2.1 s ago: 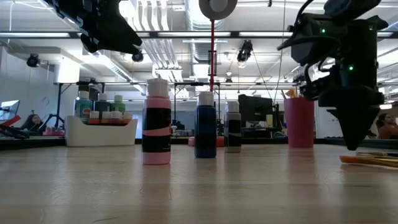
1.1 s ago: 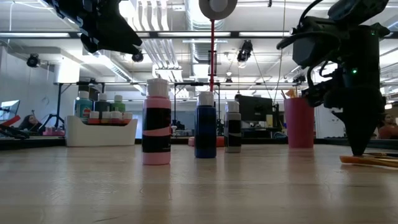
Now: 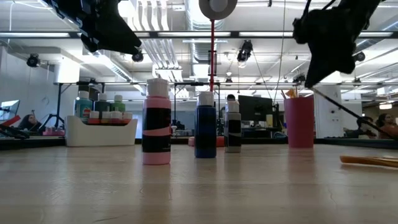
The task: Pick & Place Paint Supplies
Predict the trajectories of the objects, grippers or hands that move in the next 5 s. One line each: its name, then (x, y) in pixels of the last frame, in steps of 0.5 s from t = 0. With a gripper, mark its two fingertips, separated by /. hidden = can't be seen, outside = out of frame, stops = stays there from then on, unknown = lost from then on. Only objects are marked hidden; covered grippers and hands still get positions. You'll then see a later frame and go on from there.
thin dark paintbrush: (353, 113) (321, 83) (303, 61) (300, 64) (296, 76) (295, 88) (298, 99) (300, 111) (300, 115) (300, 119) (300, 119)
robot's right gripper: (307, 88)/(307, 88) (294, 50)/(294, 50) (297, 25)/(297, 25) (295, 34)/(295, 34) (287, 45)/(287, 45) (288, 63)/(288, 63) (293, 79)/(293, 79) (294, 82)/(294, 82) (292, 84)/(298, 85) (290, 80)/(299, 80) (268, 23)/(272, 31)

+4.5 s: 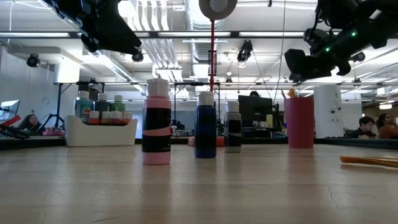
paintbrush with orange bristles: (378, 162) (378, 162) (378, 162) (378, 162) (378, 162) (378, 162) (378, 162) (379, 159) (373, 141) (355, 102) (327, 85)
robot's right gripper: (290, 80)/(299, 80) (268, 23)/(272, 31) (292, 37)/(293, 46) (338, 68)/(340, 76) (340, 98)/(341, 104) (348, 138)/(342, 138) (354, 165)/(347, 160) (355, 175)/(352, 173) (325, 144)/(325, 144) (295, 89)/(295, 89) (266, 29)/(266, 29)

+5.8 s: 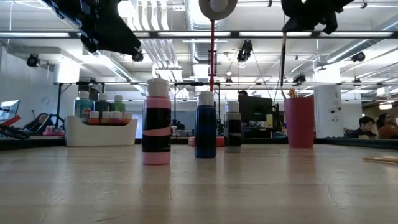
paintbrush with orange bristles: (283, 58) (294, 71) (297, 93) (298, 106) (298, 112) (298, 115) stops
robot's right gripper: (282, 32)/(282, 32) (290, 42)/(290, 42) (288, 64)/(288, 64) (291, 78)/(291, 78) (294, 86)/(294, 86) (293, 87)/(295, 86) (282, 67)/(292, 65) (288, 41)/(295, 41) (301, 31)/(301, 32) (321, 28)/(321, 28) (335, 27)/(335, 27)

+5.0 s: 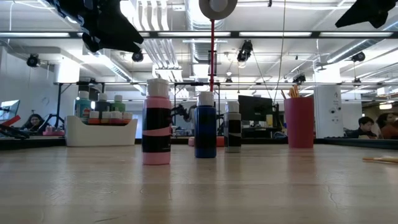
pink paint bottle: (157, 123) (157, 123) (157, 123) (157, 123) (157, 123) (157, 123) (157, 123) (152, 119) (141, 94) (123, 73) (104, 92)
robot's left gripper: (137, 43)/(141, 33) (132, 42)/(132, 29) (141, 18)/outside (151, 40)/(138, 27) (165, 59)/(156, 50) (164, 71)/(155, 62) (166, 89)/(157, 83) (167, 87)/(161, 83) (147, 59)/(145, 57) (120, 48)/(123, 48) (94, 75)/(99, 75)

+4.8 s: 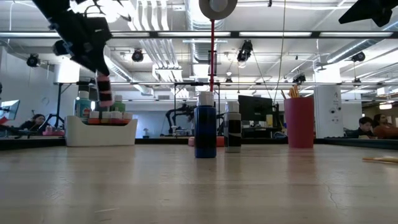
pink paint bottle: (104, 88) (105, 99) (106, 110) (106, 120) (107, 126) stops
robot's left gripper: (100, 67)/(105, 67) (97, 83)/(103, 83) (100, 92)/(106, 93) (102, 101)/(108, 103) (103, 111)/(109, 112) (101, 107)/(113, 110) (113, 87)/(125, 89) (161, 47)/(167, 36) (180, 10)/outside (192, 37)/(189, 18) (195, 73)/(193, 61)

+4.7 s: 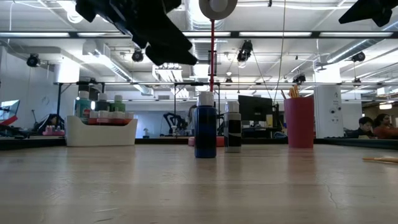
dark blue paint bottle: (205, 126) (205, 126) (205, 126) (206, 126) (206, 126) (173, 104) (131, 78) (95, 78) (78, 86) (78, 99) (80, 114)
robot's left gripper: (194, 53)/(190, 36) (198, 79)/(197, 68) (205, 91)/(206, 83) (208, 96)/(209, 90) (211, 100)/(213, 95) (198, 91)/(200, 88) (135, 57)/(139, 57) (94, 57)/(99, 57) (72, 67)/(79, 68) (72, 86)/(79, 87) (75, 100)/(82, 101)

